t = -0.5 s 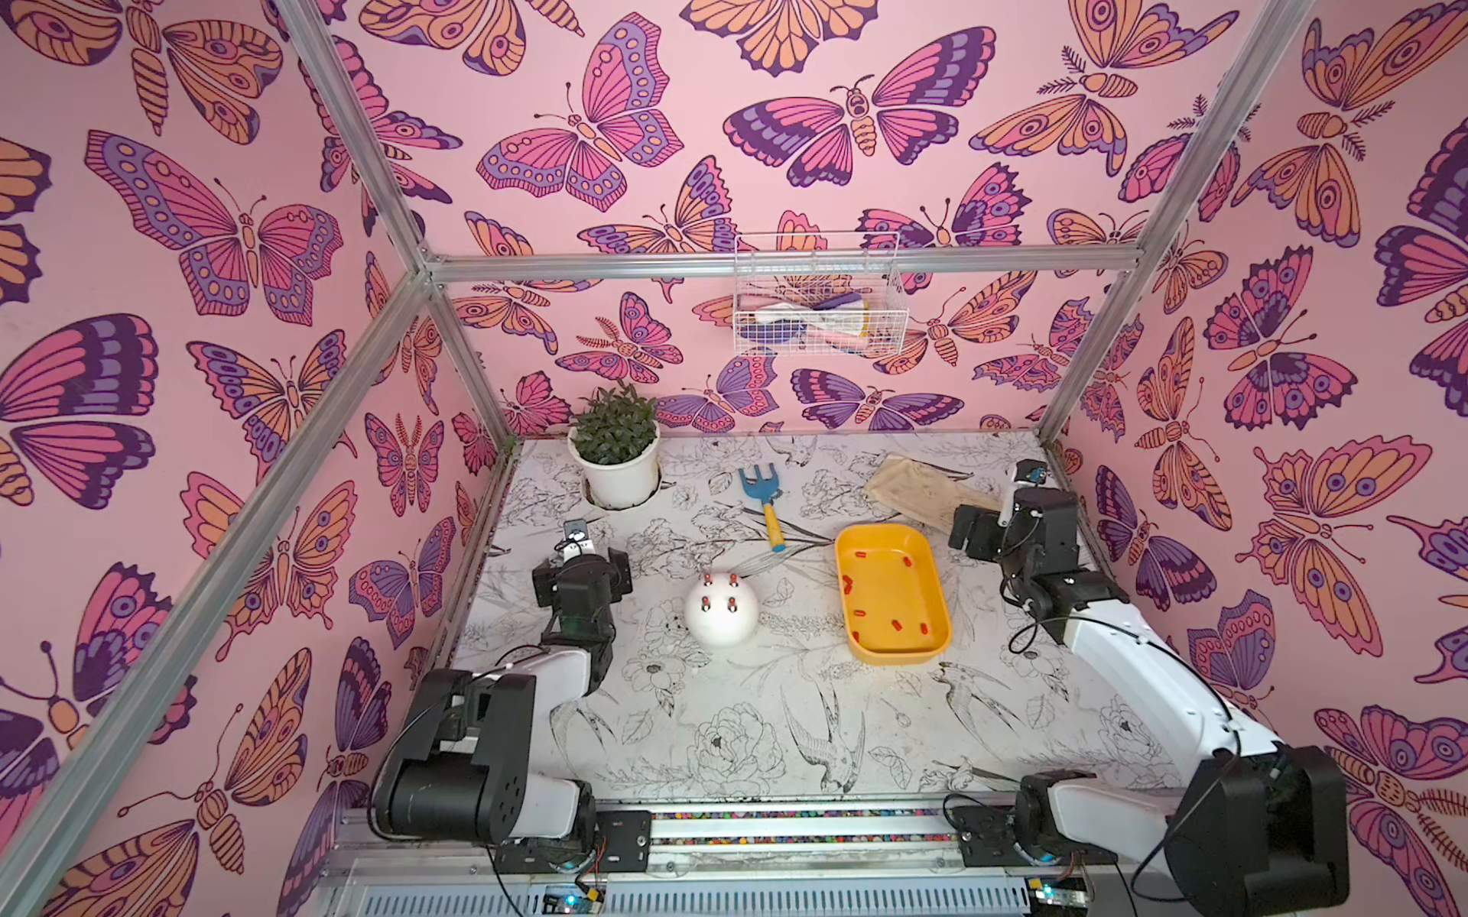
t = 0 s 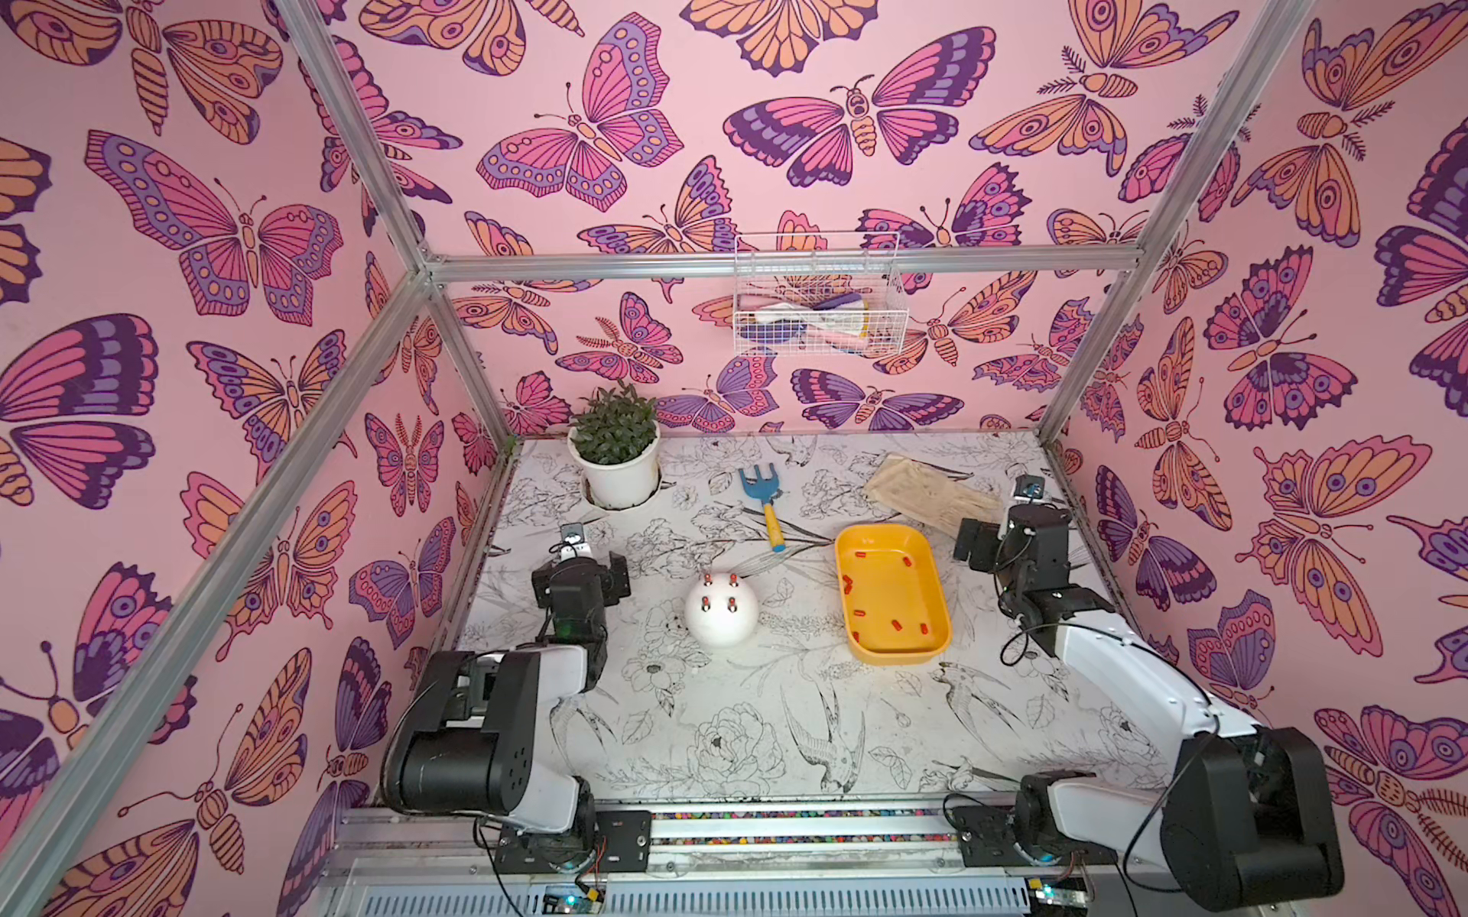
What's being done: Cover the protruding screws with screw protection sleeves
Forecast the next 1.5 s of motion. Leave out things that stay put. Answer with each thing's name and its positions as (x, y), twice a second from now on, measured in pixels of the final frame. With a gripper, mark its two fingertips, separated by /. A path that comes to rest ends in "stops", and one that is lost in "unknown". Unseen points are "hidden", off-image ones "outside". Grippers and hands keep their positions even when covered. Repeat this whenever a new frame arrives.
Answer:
robot's right gripper: (967, 524)/(1028, 534) (968, 535)/(1029, 544) (967, 550)/(1026, 559) (969, 563)/(1027, 574)

